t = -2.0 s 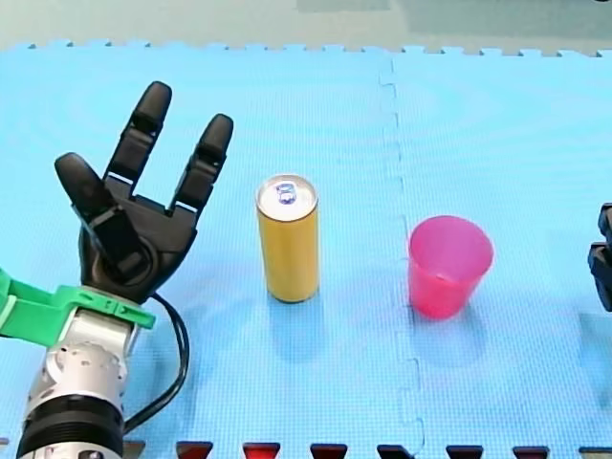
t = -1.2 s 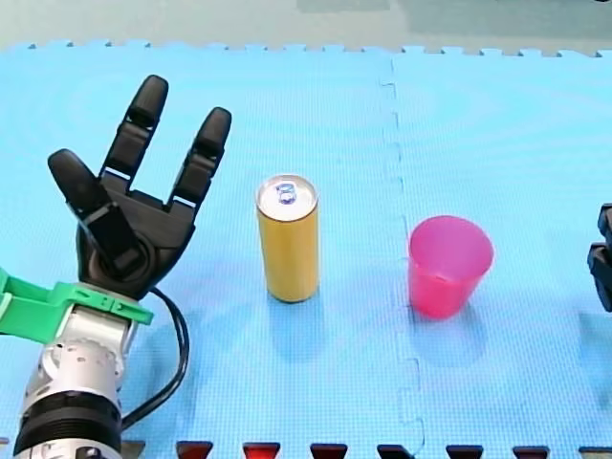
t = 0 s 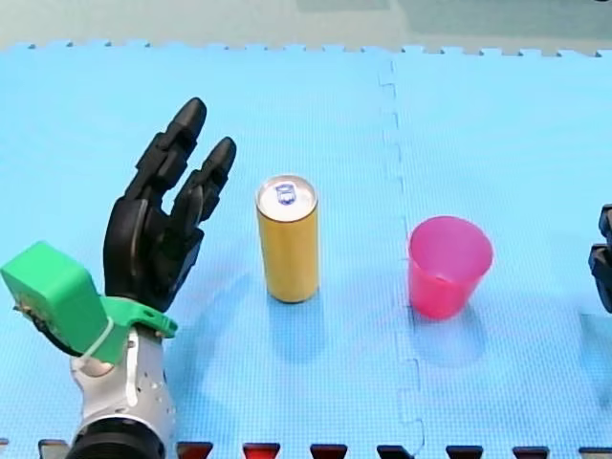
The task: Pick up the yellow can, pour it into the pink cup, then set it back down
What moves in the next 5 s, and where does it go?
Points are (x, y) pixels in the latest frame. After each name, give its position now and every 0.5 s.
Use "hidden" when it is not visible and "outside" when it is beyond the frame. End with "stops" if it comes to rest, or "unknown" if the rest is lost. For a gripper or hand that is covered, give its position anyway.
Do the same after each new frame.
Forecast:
robot's left hand: (214, 161) (245, 184) (254, 191) (265, 195) (276, 217) (276, 225) (280, 224) (296, 224) (299, 240) (299, 243) (310, 237)
robot's right hand: (594, 273) (595, 273) (595, 273) (595, 274) (595, 273) (596, 274) (599, 276) (603, 280) (609, 280) stops

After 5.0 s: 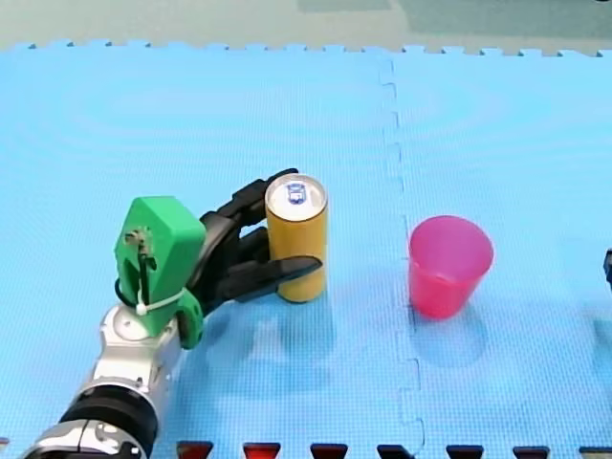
yellow can: (297, 238) (298, 238) (298, 236) (285, 228) (278, 200) (291, 182) (302, 174) (321, 169) (348, 157) (358, 141) (364, 131)
robot's left hand: (310, 237) (318, 235) (319, 241) (307, 235) (300, 203) (310, 185) (317, 182) (333, 177) (353, 163) (362, 145) (358, 140)
robot's right hand: (609, 280) (605, 282) (605, 283) (604, 283) (599, 282) (595, 281) (592, 282) (584, 280) (574, 277) (568, 276) (563, 276)

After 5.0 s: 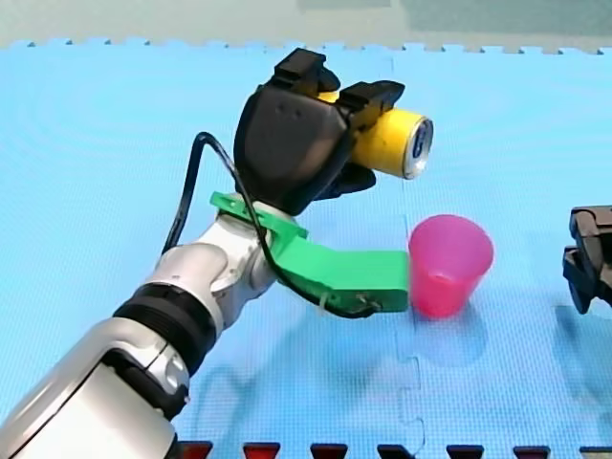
yellow can: (364, 131) (368, 128) (372, 126) (377, 124) (377, 121) (371, 117) (367, 115) (366, 115) (359, 115) (313, 108) (302, 134)
robot's left hand: (358, 140) (358, 133) (364, 133) (369, 132) (370, 128) (366, 126) (364, 124) (364, 122) (351, 120) (307, 114) (303, 142)

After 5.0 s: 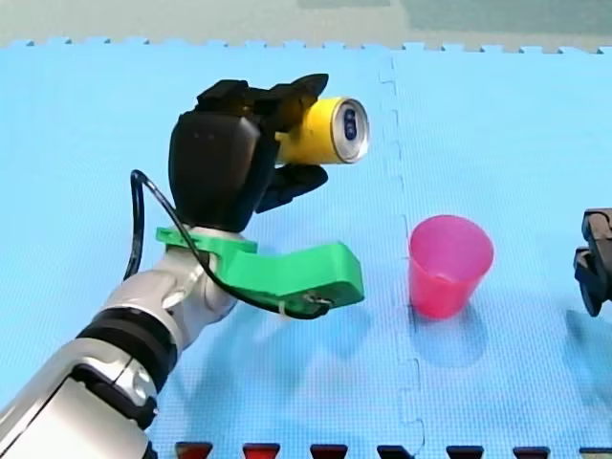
yellow can: (302, 134) (299, 147) (299, 172) (283, 197) (282, 208) (293, 235) (295, 247) (295, 245) (288, 245) (283, 248) (280, 249)
robot's left hand: (303, 142) (303, 157) (314, 180) (304, 198) (302, 208) (307, 233) (313, 250) (311, 247) (301, 247) (293, 253) (291, 255)
robot's right hand: (575, 278) (579, 279) (579, 280) (583, 280) (586, 282) (588, 285) (595, 285) (598, 285) (601, 285) (603, 283) (602, 278)

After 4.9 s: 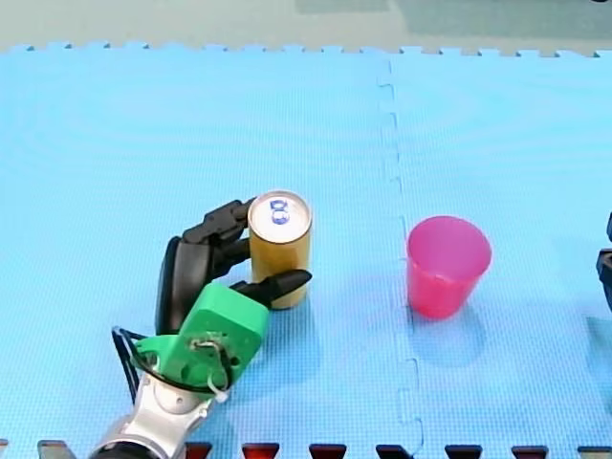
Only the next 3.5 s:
robot's left hand: (291, 255) (280, 247) (277, 238) (271, 226) (243, 222) (225, 233) stops

